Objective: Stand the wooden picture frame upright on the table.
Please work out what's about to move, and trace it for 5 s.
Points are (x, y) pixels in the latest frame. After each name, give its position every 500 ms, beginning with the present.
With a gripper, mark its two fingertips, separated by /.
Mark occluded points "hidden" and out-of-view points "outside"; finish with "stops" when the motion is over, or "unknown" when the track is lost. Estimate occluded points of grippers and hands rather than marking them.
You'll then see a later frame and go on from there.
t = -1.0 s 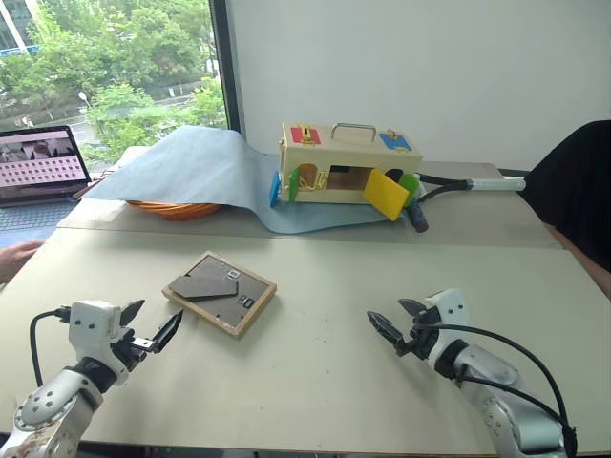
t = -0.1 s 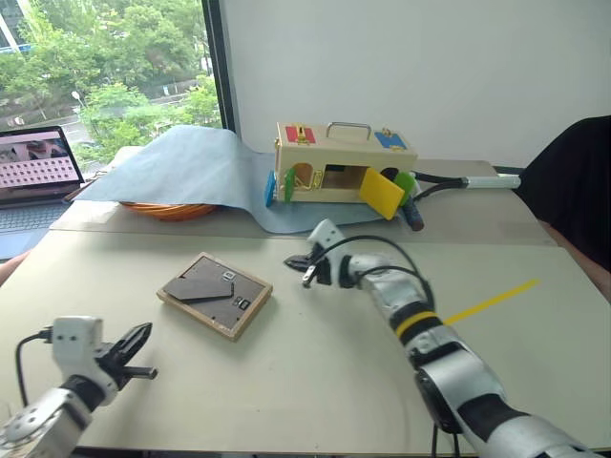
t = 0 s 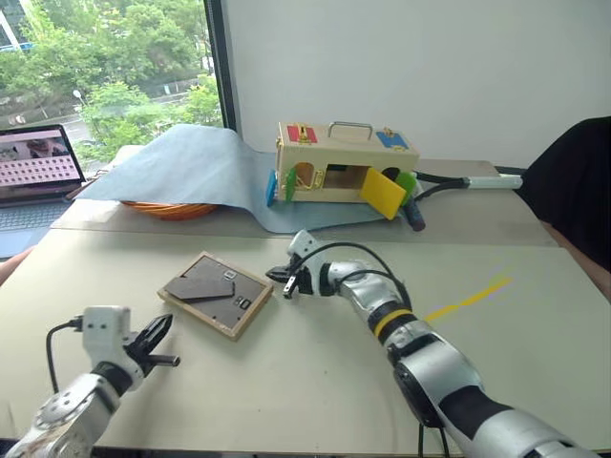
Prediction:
wooden picture frame: (217, 295) (232, 295) (257, 306) (269, 318) (270, 321) (271, 322) (273, 318) (275, 315) (277, 311) (283, 300) (288, 290)
left gripper: (169, 315)/(173, 315) (194, 308)/(198, 310) (218, 314)/(222, 317) (221, 316)/(229, 321) (201, 305)/(219, 316) (196, 304)/(218, 317) (224, 324)/(240, 331) (251, 345)/(262, 345) (268, 355)/(276, 352) (270, 346)/(279, 343) (273, 337)/(282, 334)
right gripper: (265, 275)/(269, 272) (272, 288)/(275, 285) (292, 315)/(295, 312) (315, 331)/(318, 329) (341, 328)/(344, 325) (351, 327)/(355, 324) (334, 334)/(337, 330) (317, 341)/(320, 337) (308, 343)/(311, 336) (296, 331)/(302, 306) (284, 320)/(294, 277)

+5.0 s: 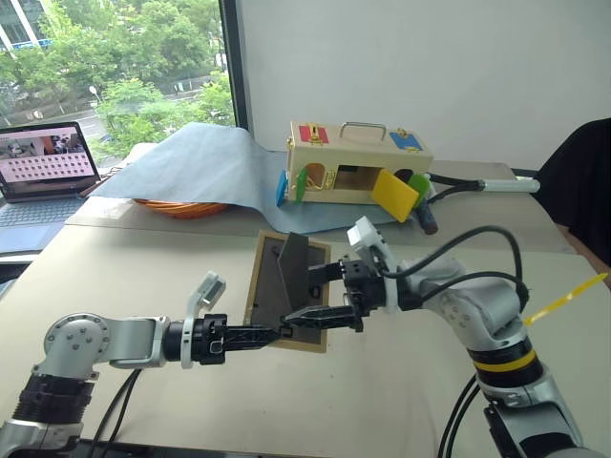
wooden picture frame: (288, 290) (287, 292) (283, 294) (279, 296) (279, 285) (279, 274) (315, 232) (315, 239) (310, 251) (322, 253) (322, 253)
left gripper: (273, 337)/(282, 334) (268, 341)/(277, 333) (260, 346)/(268, 333) (254, 350)/(262, 332) (239, 335)/(246, 329) (224, 320)/(230, 325) (212, 273)/(230, 288) (223, 264)/(242, 288) (222, 266)/(243, 292) (212, 280)/(233, 303) (215, 288)/(243, 310)
right gripper: (284, 320)/(294, 277) (297, 301)/(303, 276) (301, 277)/(305, 277) (305, 258)/(307, 279) (310, 255)/(311, 275) (316, 252)/(315, 271) (329, 258)/(325, 258) (321, 273)/(318, 270) (316, 287)/(312, 284) (374, 287)/(355, 295) (399, 291)/(371, 311)

